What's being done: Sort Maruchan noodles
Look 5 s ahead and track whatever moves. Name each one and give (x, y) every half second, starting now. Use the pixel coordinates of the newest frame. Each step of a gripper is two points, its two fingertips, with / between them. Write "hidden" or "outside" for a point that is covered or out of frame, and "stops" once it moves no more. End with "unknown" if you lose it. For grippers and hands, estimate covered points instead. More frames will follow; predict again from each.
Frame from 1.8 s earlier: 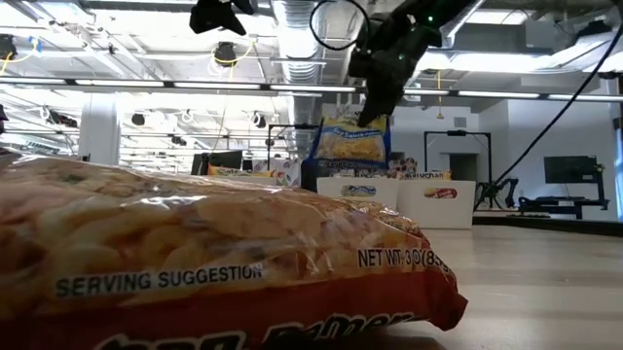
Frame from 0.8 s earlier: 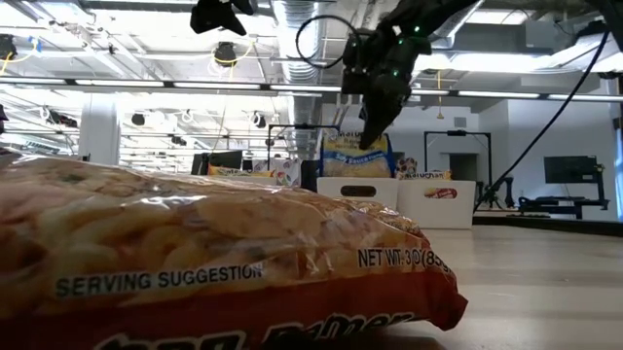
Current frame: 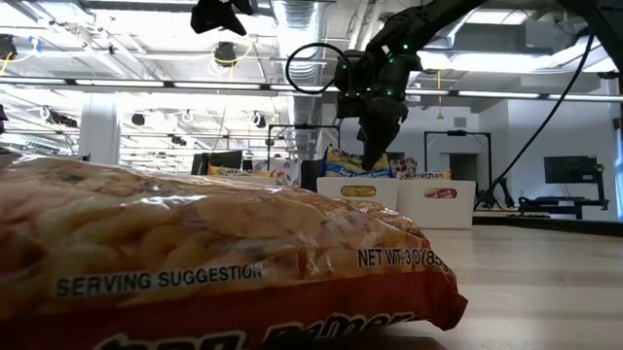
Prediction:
dark red roast beef ramen packet: (190, 261) (190, 261) (190, 261) (190, 261) (190, 261) (190, 261) (189, 260) (192, 257) (204, 254) (226, 251) (249, 248)
robot's left gripper: (245, 33)/(251, 16) (244, 36)/(250, 21) (234, 34)/(240, 17) (225, 38)/(232, 7) (214, 12)/outside (206, 9)/outside (170, 70)/(173, 0) (146, 201)/(158, 139) (39, 280)/(46, 203) (49, 314)/(62, 230) (93, 243)/(94, 240)
robot's right gripper: (366, 172)/(365, 173) (369, 153)/(367, 157) (382, 115)/(380, 121) (405, 54)/(405, 64) outside/(427, 2) outside outside outside outside outside outside

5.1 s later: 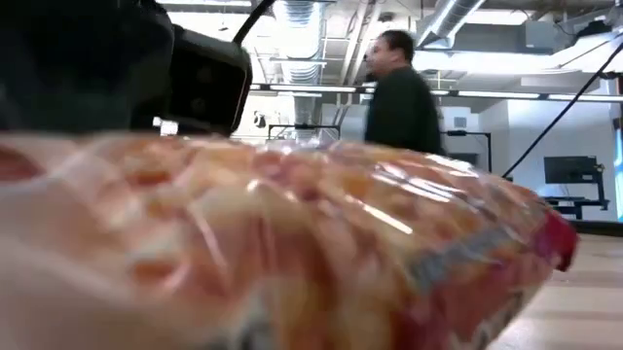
dark red roast beef ramen packet: (253, 248) (251, 96) (268, 58) (280, 43) (291, 48) (302, 53) (311, 49) (316, 53) (316, 53) (339, 62) (366, 75)
robot's left gripper: (97, 226)/(97, 224) (177, 69)/(177, 68) (231, 50)/(231, 50) (248, 40)/(248, 40) (264, 39)/(264, 39) (272, 53)/(272, 53) (284, 46)/(284, 46) (289, 52)/(289, 52) (291, 50)/(294, 39) (297, 38)/(301, 18) (299, 30)/(303, 12)
robot's right gripper: outside outside outside outside/(367, 1) outside/(336, 30) (327, 20)/(325, 52) (317, 18)/(315, 49) (317, 28)/(316, 39) (316, 30)/(316, 37) (333, 40)/(333, 47) (367, 47)/(366, 52)

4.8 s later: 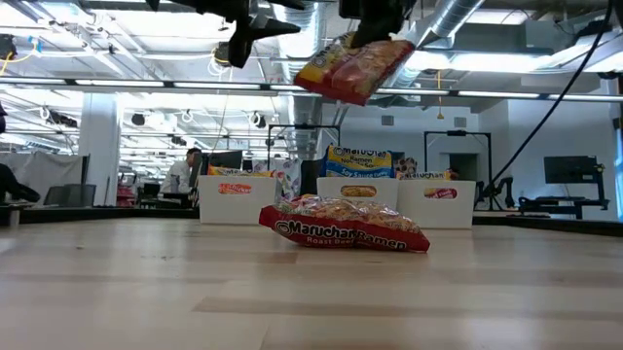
dark red roast beef ramen packet: (354, 68) (382, 87) (410, 105) (424, 129) (429, 157) (430, 178) (424, 188) stops
robot's left gripper: (300, 28)/(303, 10) (296, 36)/(300, 20) (292, 43)/(297, 28) (288, 51)/(293, 37) (288, 52)/(293, 38) (288, 52)/(294, 38) (290, 50)/(294, 35) (284, 65)/(289, 50) (245, 29)/(246, 9) (189, 10)/outside outside
robot's right gripper: (354, 48)/(353, 54) (393, 41)/(393, 45) (415, 70)/(415, 73) (425, 126)/(426, 128) (425, 148)/(426, 149) (419, 171)/(420, 172) (430, 179)/(435, 180) (430, 151)/(435, 155) (418, 94)/(423, 103) (416, 75)/(418, 90) (397, 34)/(399, 60)

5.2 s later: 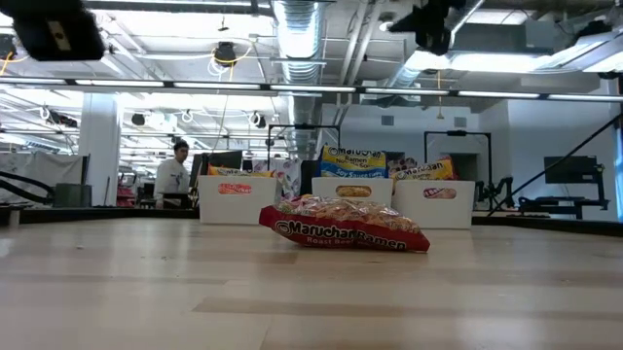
orange chicken ramen packet: hidden hidden hidden hidden hidden (51, 132) (136, 138) (137, 142) (136, 144) (141, 149) (161, 200)
robot's left gripper: outside outside outside outside outside (1, 58)/(1, 57) (143, 83)/(143, 83) (157, 88)/(157, 88) (157, 87)/(157, 87) (160, 88)/(160, 88) (170, 91)/(170, 91)
robot's right gripper: (390, 2)/(390, 34) outside outside outside outside outside outside/(379, 16) (329, 11)/(331, 47) (264, 52)/(270, 86) (240, 46)/(244, 82) (248, 67)/(253, 100)

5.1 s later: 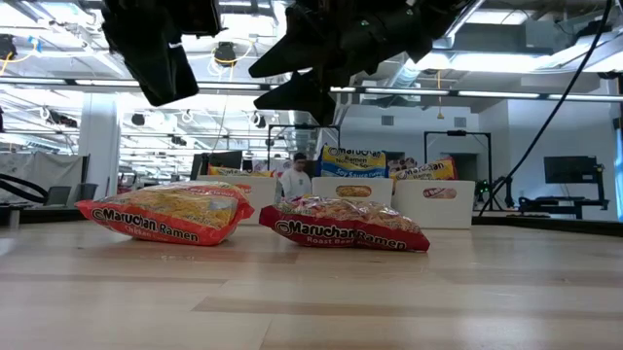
orange chicken ramen packet: (165, 213) (165, 213) (165, 213) (164, 214) (154, 216) (183, 184) (212, 153) (241, 122) (240, 149) (236, 173) (236, 183)
robot's left gripper: (170, 94)/(170, 94) (165, 142)/(162, 132) (209, 160)/(208, 149) (204, 198)/(200, 186) (195, 210)/(193, 204) (201, 182)/(201, 182) (220, 128)/(220, 128) (240, 106)/(240, 106) (241, 130)/(241, 130) (243, 157)/(243, 157) (243, 164)/(243, 164)
robot's right gripper: (251, 73)/(256, 106) (256, 86)/(262, 116) (275, 114)/(280, 139) (285, 126)/(290, 150) (290, 132)/(296, 155) (290, 130)/(295, 155) (291, 134)/(298, 156) (292, 131)/(298, 150) (288, 125)/(296, 146) (285, 122)/(295, 142) (284, 121)/(294, 142)

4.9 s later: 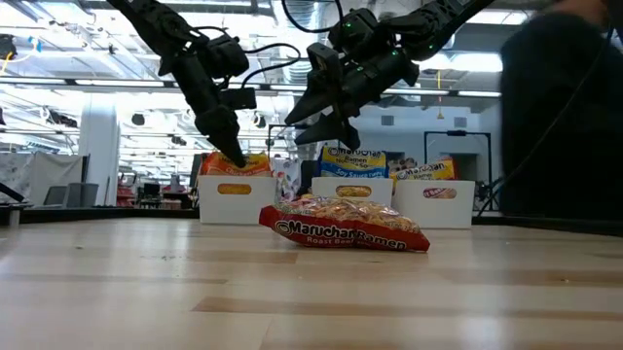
dark red roast beef ramen packet: (345, 225) (345, 225) (345, 225) (345, 225) (345, 225) (345, 225) (345, 225) (340, 225) (336, 223) (341, 217) (375, 195)
robot's left gripper: (243, 164)/(243, 164) (240, 166)/(240, 165) (240, 135)/(242, 134) (238, 99)/(239, 91) (230, 84)/(234, 73) (238, 74)/(242, 60) (237, 70)/(238, 56) (232, 72)/(233, 59) (232, 75)/(233, 63) (230, 76)/(231, 64) (228, 77)/(228, 65)
robot's right gripper: (285, 122)/(294, 142) (284, 121)/(294, 142) (280, 104)/(290, 126) (342, 98)/(348, 119) (407, 102)/(404, 126) (423, 133)/(421, 162) (376, 181)/(384, 209) (379, 205)/(389, 230) (377, 229)/(387, 249) (379, 225)/(379, 226) (394, 162)/(395, 162)

